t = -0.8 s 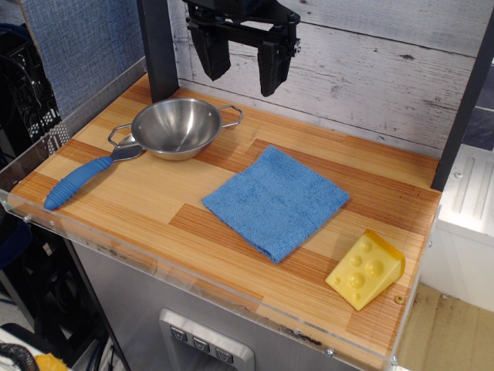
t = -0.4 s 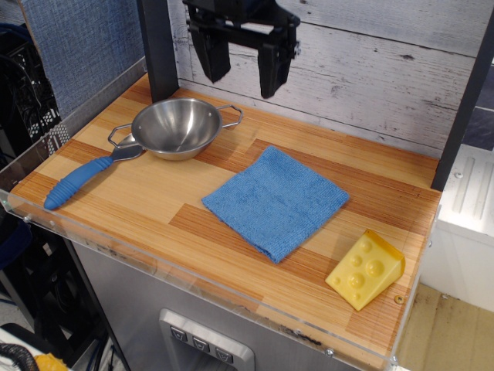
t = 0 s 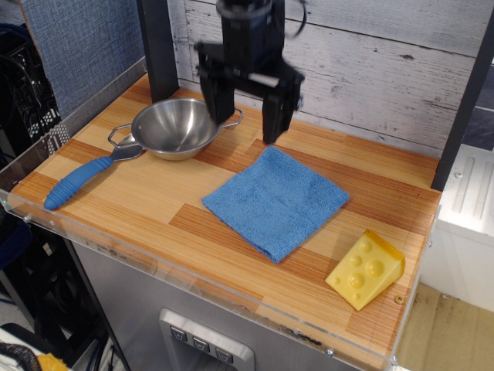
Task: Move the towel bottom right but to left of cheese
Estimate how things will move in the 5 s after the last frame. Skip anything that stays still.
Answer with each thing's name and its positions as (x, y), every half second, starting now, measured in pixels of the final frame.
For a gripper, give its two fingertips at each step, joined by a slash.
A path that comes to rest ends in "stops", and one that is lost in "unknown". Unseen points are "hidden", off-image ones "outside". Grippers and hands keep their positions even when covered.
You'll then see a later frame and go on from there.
blue towel: (276, 202) (276, 202) (276, 202) (276, 202) (277, 202) (273, 211) (250, 244) (242, 248) (245, 246) stops
black robot gripper: (221, 122)/(271, 142) (224, 161)/(271, 183) (234, 189)/(279, 213) (253, 201)/(296, 226) (257, 204)/(300, 230) (252, 213)/(295, 239) (228, 244)/(270, 277) (219, 251)/(263, 283) (231, 188)/(284, 215) (226, 133)/(285, 155) (209, 106)/(270, 126)

